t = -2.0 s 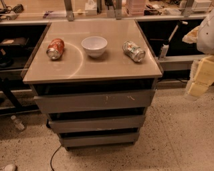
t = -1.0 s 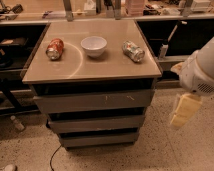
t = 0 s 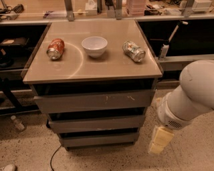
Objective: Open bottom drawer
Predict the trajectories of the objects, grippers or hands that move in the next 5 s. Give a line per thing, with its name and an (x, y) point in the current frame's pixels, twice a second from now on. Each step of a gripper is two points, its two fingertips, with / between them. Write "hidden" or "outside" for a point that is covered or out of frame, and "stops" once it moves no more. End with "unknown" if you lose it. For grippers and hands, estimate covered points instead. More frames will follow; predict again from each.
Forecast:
robot gripper with yellow fingers: (152, 154)/(157, 101) (138, 161)/(144, 115) (123, 168)/(132, 129) (120, 169)/(129, 132) (112, 169)/(122, 136) (107, 168)/(118, 138) (105, 168)/(117, 138) (105, 164)/(116, 136) (106, 160)/(116, 134) (107, 157)/(116, 132) (107, 155)/(117, 132)

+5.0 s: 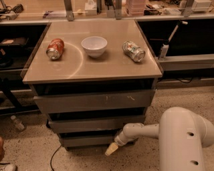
gray bottom drawer: (99, 137) (99, 137) (99, 137) (99, 139) (99, 140) (99, 141) (99, 141) (99, 141) (99, 141) (99, 142) (100, 143)
robot gripper with yellow fingers: (107, 155)/(117, 132) (106, 154)/(115, 132) (106, 154)/(114, 132) (105, 158)/(114, 136) (105, 163)/(113, 139) (105, 165)/(113, 141) (104, 162)/(112, 139) (102, 159)/(110, 137) (102, 159)/(110, 137) (102, 161)/(110, 139) (101, 164)/(109, 142)

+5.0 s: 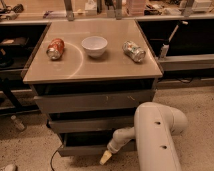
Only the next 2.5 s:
gray bottom drawer: (100, 143) (100, 148) (100, 152) (101, 157) stops
robot gripper with yellow fingers: (101, 164)/(109, 142) (102, 170)/(110, 148) (104, 170)/(112, 155) (108, 170)/(116, 163) (109, 170)/(117, 167) (110, 170)/(117, 168)

